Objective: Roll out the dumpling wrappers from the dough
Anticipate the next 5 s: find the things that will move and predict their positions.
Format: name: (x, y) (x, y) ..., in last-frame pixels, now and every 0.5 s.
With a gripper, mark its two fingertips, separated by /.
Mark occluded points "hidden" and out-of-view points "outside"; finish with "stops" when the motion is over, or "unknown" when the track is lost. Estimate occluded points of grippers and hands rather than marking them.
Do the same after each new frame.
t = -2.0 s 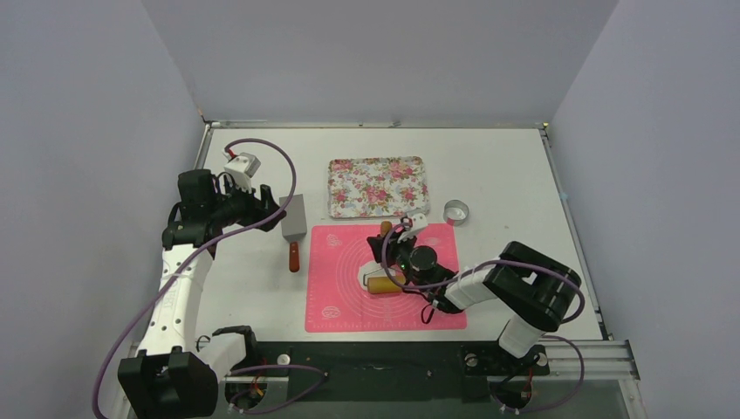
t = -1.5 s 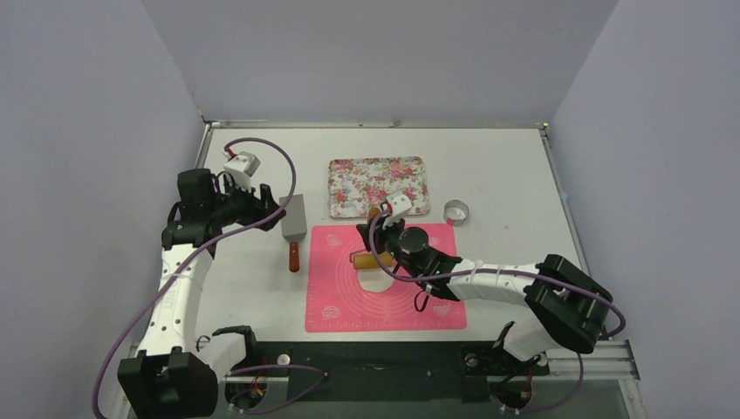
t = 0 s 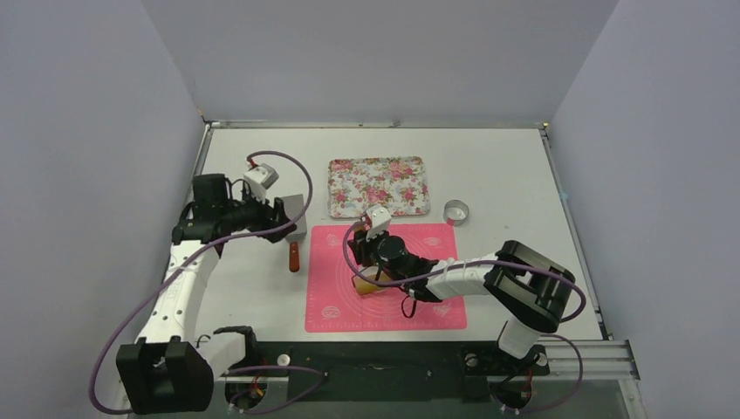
wooden dough roller: (369, 264) (374, 262) (375, 259) (373, 254) (372, 259) (369, 246) (370, 261) (369, 247) (369, 247) (369, 255) (371, 241)
left gripper: (290, 233)/(296, 227) (299, 252)/(307, 246) (303, 259)/(311, 253) (303, 258)/(310, 253) (303, 257)/(310, 251) stops
right gripper: (355, 242)/(369, 237) (361, 239)/(375, 236) (363, 236)/(377, 233) (362, 233)/(377, 230) (363, 238)/(378, 236) (360, 224)/(375, 222) (359, 240)/(374, 238) (360, 225)/(375, 223) (360, 225)/(376, 222) (361, 232)/(376, 231) (364, 219)/(379, 217)

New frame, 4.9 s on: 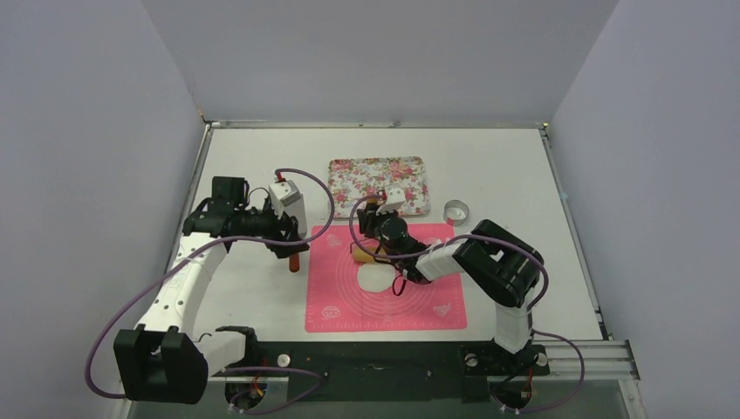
wooden dough roller: (371, 238) (369, 258) (371, 251) (370, 246) (370, 259) (367, 270) (364, 276) (368, 262) (366, 271) (371, 272) (378, 262)
right gripper: (364, 216)/(379, 215) (362, 235)/(377, 234) (365, 228)/(380, 228) (364, 222)/(380, 221) (364, 236)/(379, 236) (361, 246)/(377, 246) (358, 251)/(373, 251) (363, 239)/(378, 238) (359, 246)/(374, 246) (364, 248)/(379, 247) (372, 238)/(386, 238)

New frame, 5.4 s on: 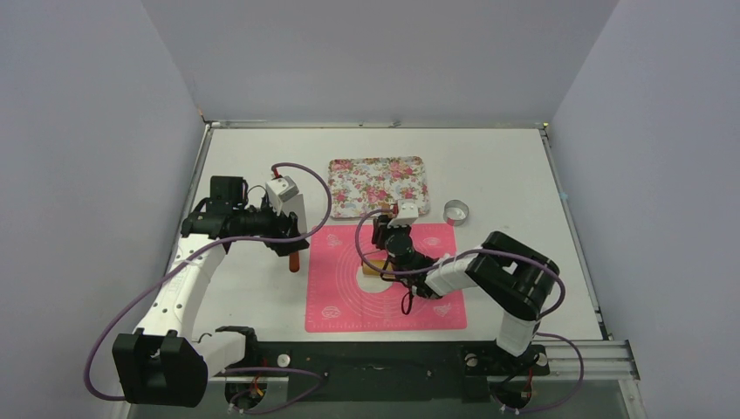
wooden dough roller: (384, 252) (383, 253) (381, 253) (379, 250) (378, 259) (378, 256) (378, 261) (378, 263) (364, 244) (364, 247) (364, 252)
right gripper: (379, 230)/(393, 229) (377, 231)/(391, 229) (374, 231)/(388, 229) (371, 228)/(385, 226) (369, 236)/(383, 233) (368, 233)/(382, 230) (369, 238)/(383, 235) (369, 241)/(383, 236) (357, 229)/(371, 225) (358, 236)/(372, 233) (360, 249)/(374, 246)

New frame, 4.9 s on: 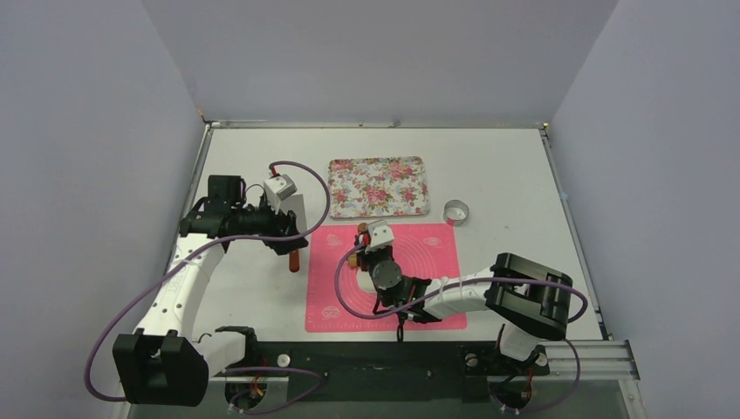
wooden dough roller: (364, 250) (369, 250) (376, 259) (379, 275) (378, 282) (378, 283) (379, 283) (384, 281) (389, 271) (395, 262) (390, 252)
left gripper: (302, 249)/(309, 243) (302, 249)/(309, 243) (302, 249)/(309, 243) (302, 249)/(309, 243) (302, 237)/(309, 231) (302, 223)/(309, 216) (304, 222)/(310, 215) (308, 226)/(315, 219) (330, 241)/(338, 235) (352, 257)/(361, 251) (372, 253)/(381, 246)
right gripper: (360, 244)/(373, 241) (367, 264)/(381, 262) (374, 259)/(388, 259) (380, 253)/(394, 255) (380, 255)/(394, 258) (377, 260)/(391, 264) (379, 263)/(393, 266) (381, 261)/(395, 263) (388, 248)/(402, 251) (396, 236)/(409, 239) (395, 226)/(408, 230)

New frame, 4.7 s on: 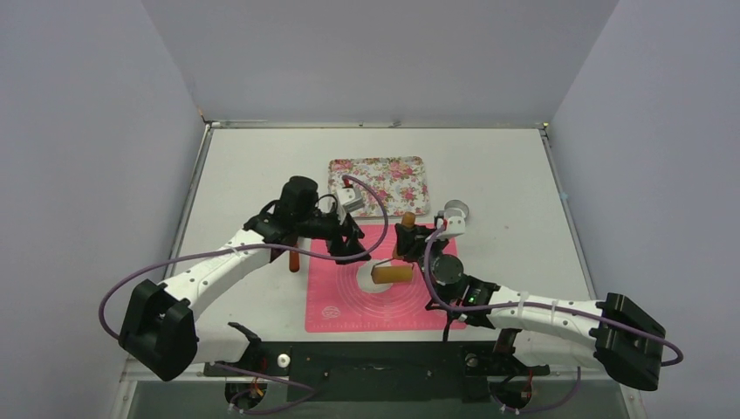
wooden dough roller: (397, 259) (386, 249) (380, 244) (375, 243) (369, 243) (362, 244) (361, 244) (361, 244) (368, 243) (378, 253) (384, 266)
left gripper: (361, 262)/(371, 256) (377, 249)/(386, 240) (381, 243)/(390, 233) (377, 245)/(387, 236) (371, 248)/(382, 240) (367, 252)/(378, 245) (365, 253)/(377, 247) (366, 253)/(378, 246) (367, 252)/(378, 245) (351, 239)/(365, 230) (331, 223)/(346, 211)
right gripper: (399, 234)/(413, 236) (393, 223)/(406, 228) (389, 217)/(401, 224) (387, 212)/(399, 229) (388, 212)/(398, 230) (389, 217)/(399, 228) (388, 219)/(397, 230) (386, 221)/(395, 231) (387, 223)/(396, 233) (387, 240)/(396, 250) (386, 261)/(395, 267)

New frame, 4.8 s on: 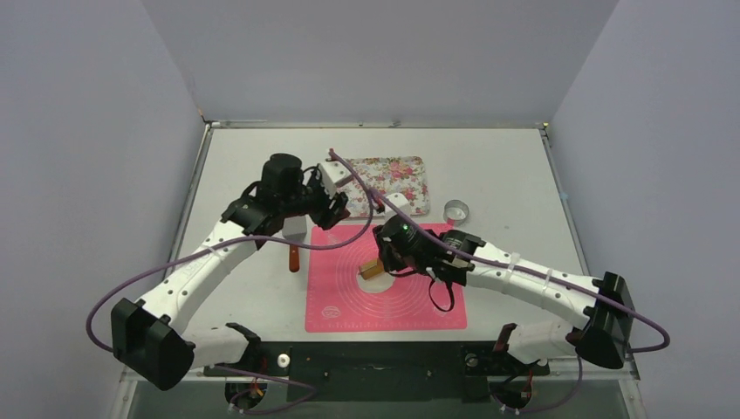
wooden dough roller: (384, 265) (383, 268) (383, 270) (383, 274) (379, 268) (378, 267) (377, 269) (382, 271) (385, 280) stops
left gripper: (334, 225)/(349, 213) (327, 220)/(340, 207) (319, 215)/(331, 202) (316, 214)/(328, 200) (316, 214)/(327, 200) (313, 212)/(325, 198) (311, 211)/(322, 197) (300, 224)/(312, 211) (296, 237)/(307, 226) stops
right gripper: (385, 257)/(394, 266) (387, 267)/(397, 269) (389, 276)/(400, 271) (390, 283)/(402, 276) (383, 277)/(396, 270) (382, 278)/(395, 271) (382, 282)/(395, 275) (389, 285)/(401, 278) (392, 294)/(405, 287) stops

